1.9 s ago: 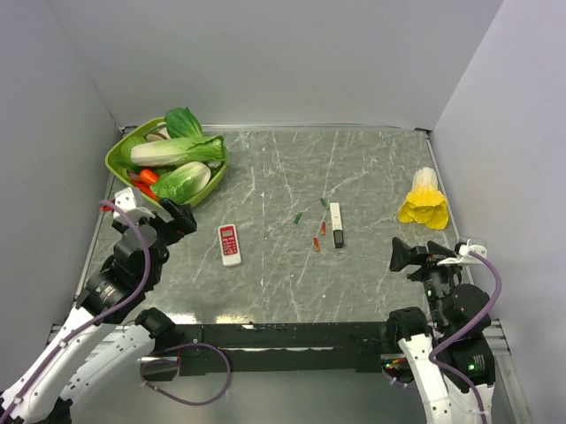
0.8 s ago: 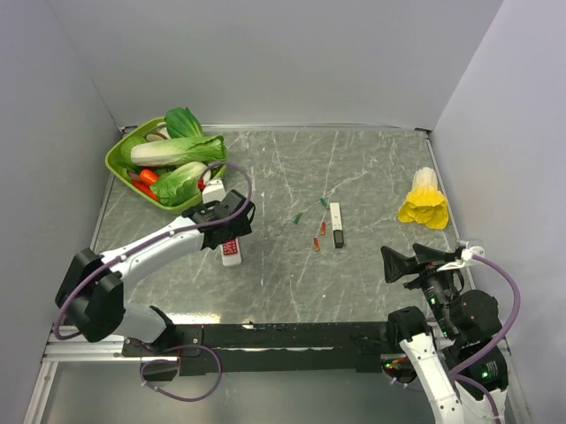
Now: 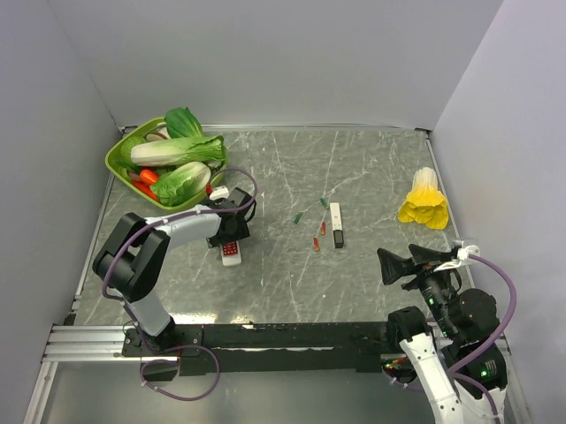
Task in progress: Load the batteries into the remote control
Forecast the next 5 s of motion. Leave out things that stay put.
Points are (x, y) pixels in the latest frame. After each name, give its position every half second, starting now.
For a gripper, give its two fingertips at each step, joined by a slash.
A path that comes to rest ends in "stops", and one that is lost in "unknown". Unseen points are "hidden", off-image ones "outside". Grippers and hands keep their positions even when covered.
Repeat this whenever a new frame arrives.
white and red remote control: (229, 245) (233, 248) (253, 225) (267, 221) (279, 226) (282, 228) (283, 227) (284, 226) (280, 227) (276, 228) (269, 231)
robot's left gripper: (216, 243)/(238, 236) (223, 243)/(239, 239) (247, 218)/(260, 213) (267, 211)/(273, 209) (278, 216)/(283, 218) (283, 216)/(286, 220) (284, 216)/(286, 221) (263, 209)/(277, 216) (261, 214)/(285, 214) (263, 220)/(283, 218) (267, 222)/(271, 221)
robot's right gripper: (380, 247)/(409, 243) (369, 253)/(396, 244) (326, 254)/(342, 242) (301, 257)/(309, 241) (285, 254)/(288, 240) (280, 255)/(280, 240) (277, 257)/(275, 246) (277, 254)/(281, 242) (274, 252)/(285, 240) (270, 251)/(282, 240) (267, 254)/(283, 239)

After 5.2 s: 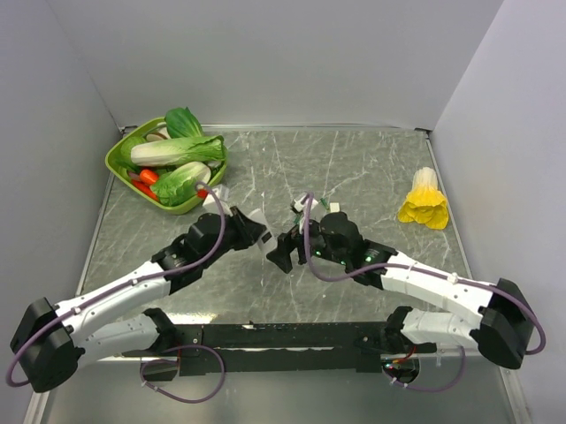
white and red remote control: (264, 235) (248, 247) (247, 241) (246, 241) (243, 241) (241, 240) (236, 238) (228, 239) stops
white battery cover: (272, 251) (260, 260) (262, 254) (261, 254) (260, 254) (262, 258) (270, 265) (274, 268) (274, 274) stops
robot's left gripper: (260, 226)/(263, 226) (243, 240)/(245, 239) (242, 234)/(244, 232) (242, 234)/(243, 233) (240, 234)/(241, 233) (236, 234)/(238, 232) (233, 234)/(235, 233) (222, 233)/(224, 231) stops
robot's right gripper: (267, 255)/(286, 236) (267, 248)/(287, 245) (259, 253)/(272, 257) (259, 252)/(267, 256) (260, 253)/(263, 256) (261, 254)/(263, 255) (270, 263)/(270, 263) (274, 265)/(274, 265) (274, 271)/(274, 271) (278, 273)/(283, 276) (287, 267)/(306, 270)

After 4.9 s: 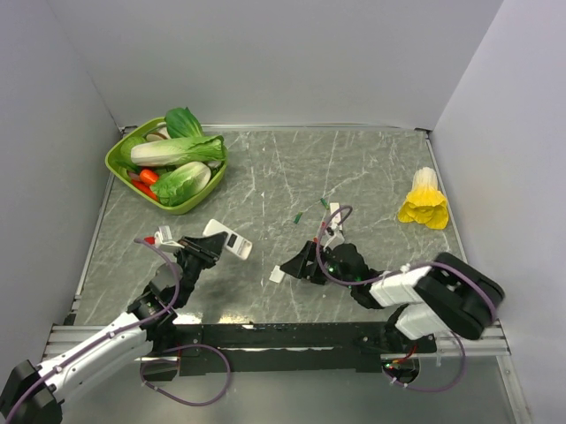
white and red remote control: (228, 239) (234, 239) (237, 237) (237, 237) (239, 239) (241, 241) (246, 247) (254, 255) (269, 261) (272, 262) (274, 262)
red and orange battery: (316, 244) hidden (316, 244) (316, 244) (317, 244) (318, 244) (319, 241) (312, 238) (291, 265) (279, 283) (277, 284)
robot's left gripper: (222, 234)/(224, 232) (229, 233)/(231, 232) (234, 228)/(235, 228) (233, 229)/(233, 229) (234, 231)/(235, 231) (237, 233)/(238, 233) (243, 238)/(244, 237) (249, 249)/(251, 248) (270, 253)/(272, 252) (274, 253)/(275, 254) (276, 253)/(276, 253)
robot's right gripper: (282, 266)/(298, 271) (305, 250)/(330, 250) (314, 234)/(333, 232) (310, 236)/(318, 235) (311, 241)/(319, 239) (316, 240)/(317, 240) (320, 245)/(322, 245) (306, 227)/(307, 226) (287, 265)/(287, 263) (278, 287)/(278, 285) (274, 289)/(273, 287)

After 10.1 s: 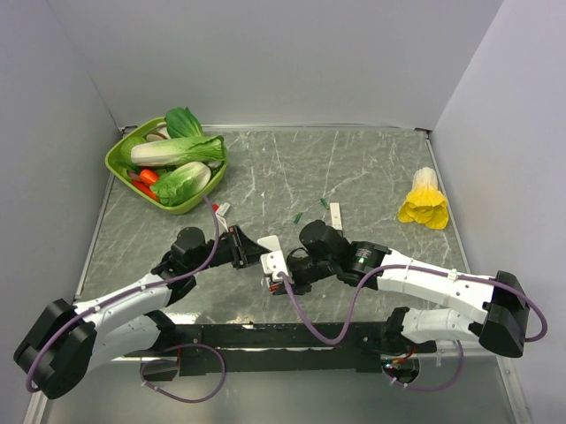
white and red remote control: (272, 263) (270, 261) (265, 264) (256, 253) (252, 251) (251, 251) (250, 250) stops
red and orange battery: (275, 286) (275, 285) (272, 284) (266, 274) (264, 273) hidden hidden hidden hidden hidden hidden
robot's left gripper: (274, 255)/(275, 254) (271, 254)/(272, 253) (264, 256)/(265, 254) (253, 246)/(254, 244) (251, 244)/(251, 242) (249, 243)/(249, 241) (247, 243)/(248, 241) (247, 243)/(247, 241) stops
robot's right gripper: (273, 293)/(270, 284) (276, 298)/(272, 280) (275, 292)/(273, 257) (268, 266)/(286, 242) (259, 267)/(279, 248) (256, 269)/(274, 252) (255, 271)/(272, 255) (255, 272)/(270, 257) (257, 270)/(269, 259) stops

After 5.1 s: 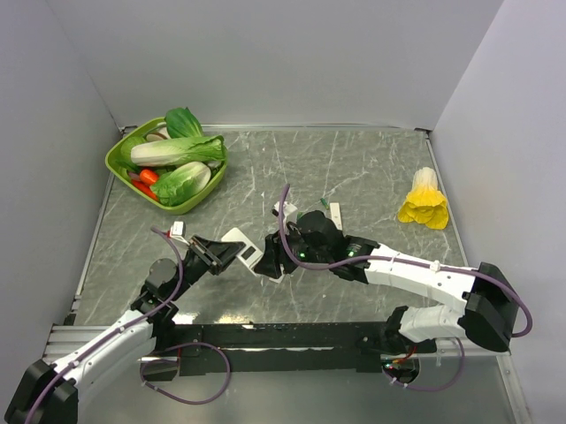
white and red remote control: (246, 252) (246, 254) (246, 256) (247, 258) (247, 255) (248, 254) (247, 248) (247, 244) (246, 241) stops
robot's left gripper: (243, 244)/(243, 242) (242, 244)/(242, 242) (242, 247)/(242, 245) (246, 250)/(246, 248) (245, 246)/(245, 244) (247, 246)/(247, 245) (244, 239)/(245, 238) (244, 236)/(244, 235) (243, 234)/(243, 233) stops
robot's right gripper: (255, 269)/(265, 261) (254, 270)/(264, 260) (255, 275)/(263, 264) (252, 282)/(260, 266) (256, 275)/(262, 264) (256, 278)/(260, 271) (261, 276)/(271, 259) (264, 269)/(277, 257) (261, 259)/(269, 254) (256, 261)/(262, 257) (255, 259)/(260, 257)

